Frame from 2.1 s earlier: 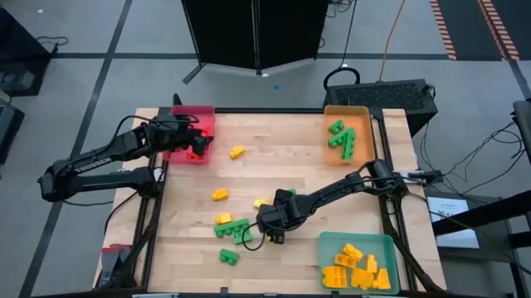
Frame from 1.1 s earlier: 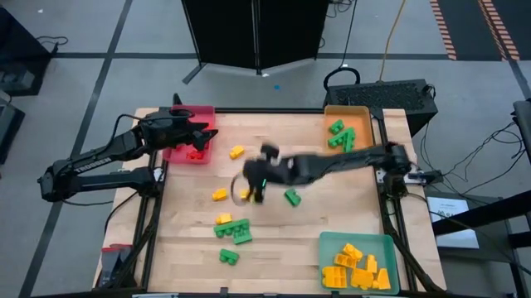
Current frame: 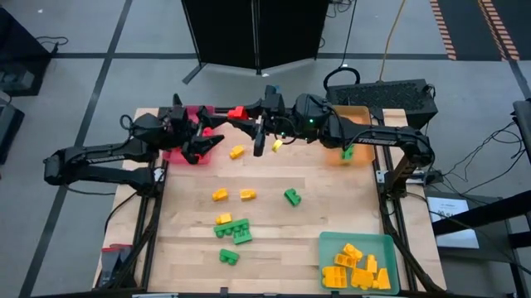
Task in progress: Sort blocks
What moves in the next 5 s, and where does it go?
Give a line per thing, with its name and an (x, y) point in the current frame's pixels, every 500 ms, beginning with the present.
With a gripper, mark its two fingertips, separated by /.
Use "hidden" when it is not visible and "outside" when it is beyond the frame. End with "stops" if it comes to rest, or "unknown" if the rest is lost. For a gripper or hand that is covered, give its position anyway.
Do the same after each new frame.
red block: (237, 113) (233, 119) (227, 125) (227, 124) (227, 124) (228, 125) hidden hidden hidden hidden (190, 117)
robot's left gripper: (229, 119)/(224, 136) (234, 122)/(229, 139) (236, 124)/(231, 141) (238, 128)/(234, 140) (236, 131)/(234, 138) (236, 131)/(234, 138) (234, 115)/(236, 119) (185, 114)/(191, 115) (185, 125)/(194, 125) (202, 128)/(213, 132) (205, 163)/(211, 174)
robot's right gripper: (229, 116)/(231, 109) (225, 122)/(227, 115) (219, 128)/(221, 121) (219, 129)/(221, 122) (219, 130)/(221, 123) (219, 133)/(221, 122) (233, 115)/(239, 99) (263, 102)/(270, 86) (264, 107)/(270, 91) (269, 122)/(274, 106) (280, 137)/(284, 121)

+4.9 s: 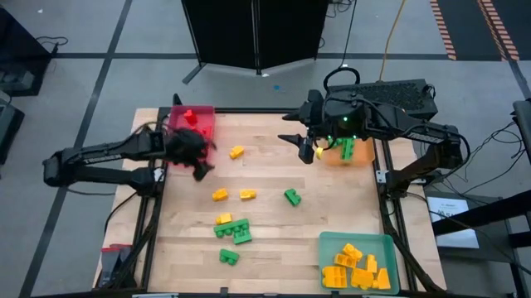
small yellow block: (220, 195) (220, 195) (220, 195) hidden hidden (246, 148) (249, 132) (252, 134) (258, 137) (259, 136) (268, 133)
robot's left gripper: (207, 155)/(214, 165) (207, 179)/(212, 192) (215, 186)/(220, 200) (219, 194)/(222, 204) (228, 188)/(231, 194) (252, 143)/(255, 151) (256, 131)/(258, 140) (258, 132)/(259, 142) (264, 137)/(266, 147) stops
robot's right gripper: (278, 136)/(282, 119) (281, 138)/(284, 122) (282, 139)/(286, 123) (282, 140)/(286, 124) (283, 140)/(287, 124) (282, 133)/(283, 115) (266, 145)/(263, 125) (260, 144)/(258, 124) (257, 142)/(255, 122) (253, 143)/(251, 125) (253, 140)/(252, 131)

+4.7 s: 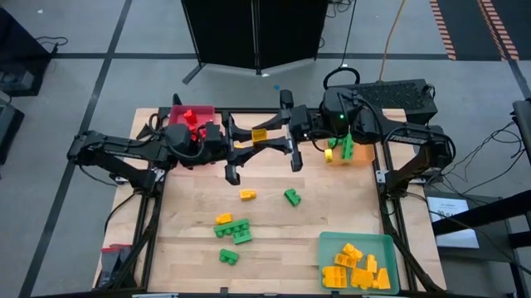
small yellow block: (259, 135) (274, 131) (321, 172) (327, 240) hidden hidden (329, 243) stops
robot's left gripper: (265, 135)/(266, 145) (264, 129)/(268, 149) (247, 146)/(253, 166) (228, 160)/(233, 179) (218, 173)/(224, 189) (215, 180)/(220, 195) stops
robot's right gripper: (251, 140)/(250, 130) (259, 134)/(259, 125) (315, 175)/(315, 168) (322, 242)/(323, 235) (331, 249)/(332, 242) (327, 250)/(332, 237) (294, 190)/(300, 181) (288, 194)/(295, 186) (288, 199)/(295, 191) (292, 199)/(296, 194) (290, 169)/(295, 163)

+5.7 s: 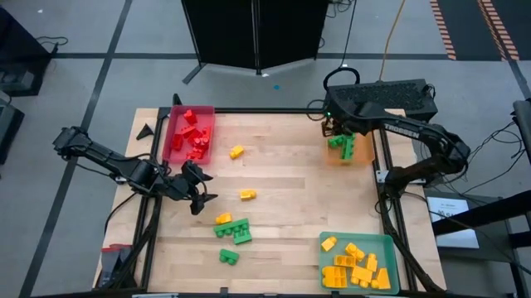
small yellow block: (247, 195) (247, 195) (247, 195) (247, 195) (247, 194) (247, 194) (248, 194) (263, 185) hidden hidden hidden
robot's right gripper: (339, 127)/(346, 126) (336, 131)/(347, 130) (276, 132)/(281, 125) (242, 173)/(244, 162) (240, 196)/(241, 179) (243, 200)/(245, 184) (245, 195)/(247, 190) (247, 178)/(249, 172) (309, 209)/(312, 203) (361, 236)/(366, 232) (378, 255)/(384, 251)

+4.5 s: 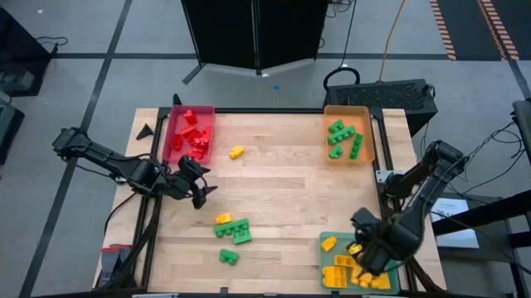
robot's right gripper: (361, 236)/(366, 232) (378, 255)/(384, 251) (373, 247)/(378, 244) (366, 252)/(379, 245) (355, 234)/(367, 224) (293, 162)/(304, 150) (267, 141)/(272, 128) (233, 149)/(233, 136) (236, 157)/(234, 145) (238, 157)/(236, 146) (238, 159)/(238, 151)

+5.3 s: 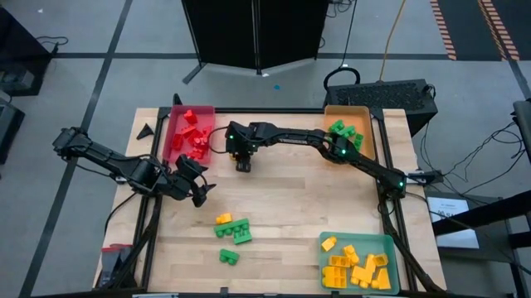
small yellow block: (236, 156) (261, 159) (286, 162) (308, 171) (322, 206) (337, 240) (352, 272) (353, 280) (351, 282) stops
robot's left gripper: (208, 169)/(216, 184) (211, 168)/(219, 183) (206, 164)/(205, 183) (175, 153)/(168, 168) (188, 165)/(182, 180) (204, 182)/(199, 193) (205, 183)/(202, 193) (205, 180)/(203, 190) stops
robot's right gripper: (238, 157)/(239, 152) (244, 145)/(245, 140) (276, 150)/(276, 143) (310, 173)/(311, 165) (324, 211)/(326, 204) (342, 243)/(345, 237) (351, 262)/(355, 255) (334, 261)/(341, 249) (270, 190)/(276, 178) (235, 205)/(237, 192) (229, 225)/(229, 212)

